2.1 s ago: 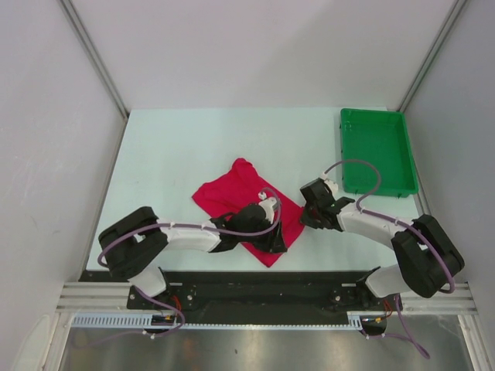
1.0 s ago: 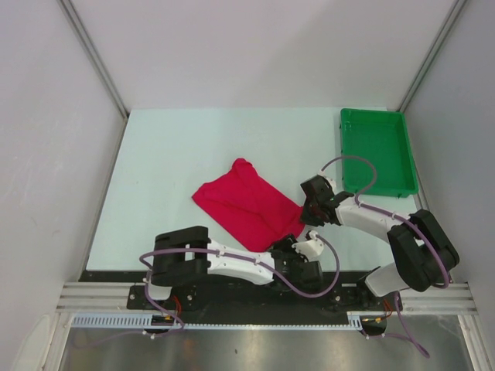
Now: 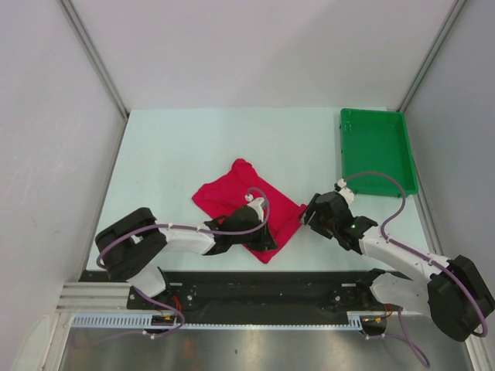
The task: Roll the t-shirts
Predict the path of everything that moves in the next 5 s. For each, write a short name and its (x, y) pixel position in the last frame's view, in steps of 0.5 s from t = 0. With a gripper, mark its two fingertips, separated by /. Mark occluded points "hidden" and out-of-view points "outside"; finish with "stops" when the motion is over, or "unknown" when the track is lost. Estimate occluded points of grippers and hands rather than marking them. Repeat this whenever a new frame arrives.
robot's left gripper: (277, 247)/(277, 247) (277, 247)/(277, 247) (261, 237)/(275, 241) (272, 235)/(285, 245) (270, 238)/(270, 239) (283, 244)/(283, 244) (284, 245)/(284, 245) (280, 242)/(281, 243) (266, 238)/(277, 241) (259, 229)/(272, 235) (270, 229)/(284, 239)
robot's right gripper: (300, 217)/(315, 225) (296, 218)/(306, 224) (289, 214)/(300, 219) (288, 214)/(299, 219) (287, 213)/(301, 219) (307, 203)/(325, 213) (306, 221)/(322, 229) (299, 219)/(314, 227) (293, 214)/(309, 222) (288, 209)/(301, 216) (285, 207)/(296, 213)

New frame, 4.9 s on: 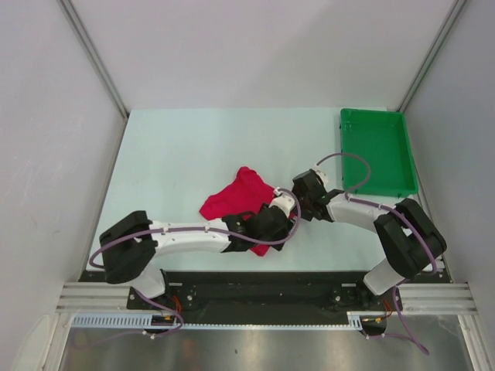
red t-shirt: (249, 211) (249, 211) (255, 215) (259, 218) (261, 219) (259, 219) (256, 218) (252, 218) (251, 218) (263, 226) (263, 228)
robot's left gripper: (270, 228)/(284, 237) (272, 233)/(273, 233) (284, 243)/(284, 243) (283, 244)/(283, 244) (275, 241)/(283, 242) (258, 233)/(273, 237) (259, 222)/(275, 230) (270, 231)/(285, 241) (273, 235)/(273, 235) (279, 244)/(279, 244) (276, 245)/(276, 245)
robot's right gripper: (286, 208)/(297, 213) (283, 206)/(297, 212) (299, 202)/(318, 212) (304, 218)/(319, 226) (295, 217)/(311, 225) (286, 211)/(303, 219) (275, 205)/(292, 212) (274, 203)/(290, 210) (275, 203)/(294, 211) (301, 200)/(319, 210) (294, 222)/(308, 229)

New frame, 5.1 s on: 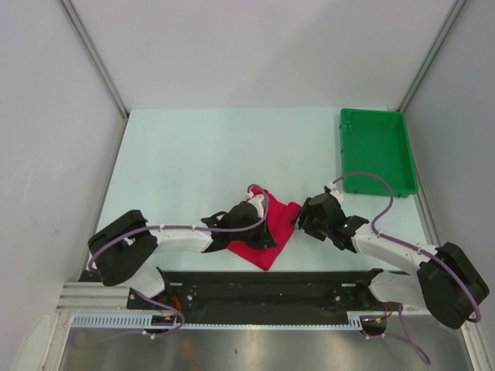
red t-shirt: (263, 228) (261, 228) (258, 227) (255, 227) (253, 227) (253, 227) (255, 227) stops
robot's left gripper: (275, 245)/(275, 245) (268, 243)/(274, 244) (265, 240)/(268, 241) (261, 238)/(265, 239) (252, 225)/(267, 230) (263, 233)/(281, 244) (265, 237)/(266, 238) (270, 243)/(270, 243) (267, 240)/(267, 240) (251, 232)/(264, 236) (262, 227)/(277, 236)
robot's right gripper: (293, 223)/(307, 229) (287, 220)/(301, 227) (281, 216)/(296, 223) (275, 212)/(288, 217) (273, 212)/(286, 216) (273, 212)/(286, 216) (273, 210)/(290, 217) (289, 201)/(306, 209) (284, 218)/(298, 223) (275, 216)/(291, 222) (272, 215)/(288, 220)

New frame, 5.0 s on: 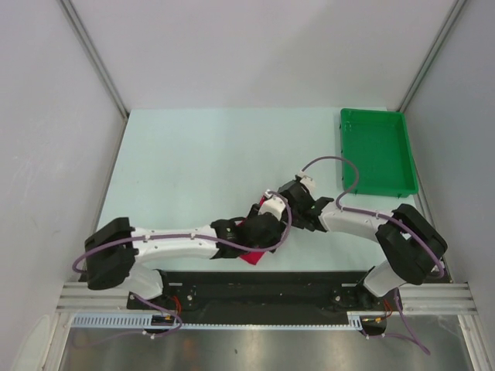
robot's left gripper: (262, 227)/(277, 236) (258, 232)/(267, 238) (264, 235)/(264, 235) (264, 234)/(264, 234) (255, 232)/(263, 233) (243, 224)/(255, 227) (251, 226)/(251, 226) (250, 226)/(250, 226) (250, 226)/(250, 226) (250, 226)/(250, 226) (243, 225)/(252, 226)
robot's right gripper: (272, 215)/(288, 220) (271, 214)/(288, 220) (277, 201)/(298, 209) (277, 209)/(295, 215) (269, 213)/(287, 218) (266, 211)/(284, 217) (266, 208)/(286, 214) (268, 214)/(287, 220) (262, 216)/(280, 223) (258, 215)/(273, 222) (264, 217)/(264, 217)

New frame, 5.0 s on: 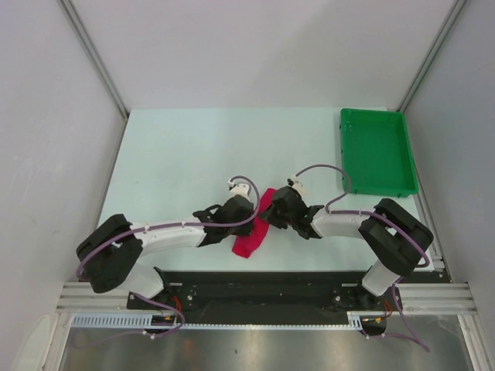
red t-shirt: (256, 223) (279, 209) (312, 163) (341, 135) (351, 138) (353, 148) (351, 152) stops
robot's left gripper: (245, 225)/(252, 226) (235, 217)/(245, 219) (224, 215)/(235, 218) (221, 212)/(231, 216) (222, 215)/(231, 218) (224, 214)/(233, 217) (226, 213)/(235, 216) (228, 211)/(237, 214) (229, 209)/(238, 212) (228, 202)/(240, 206) (216, 196)/(241, 199)
robot's right gripper: (263, 217)/(264, 218) (277, 205)/(280, 206) (312, 153)/(315, 153) (341, 128)/(343, 129) (350, 136)/(352, 137) (352, 143)/(354, 144) (347, 149)/(350, 150) (346, 148)/(354, 150) (347, 143)/(361, 147) (355, 140)/(374, 146) (302, 154)/(326, 155)

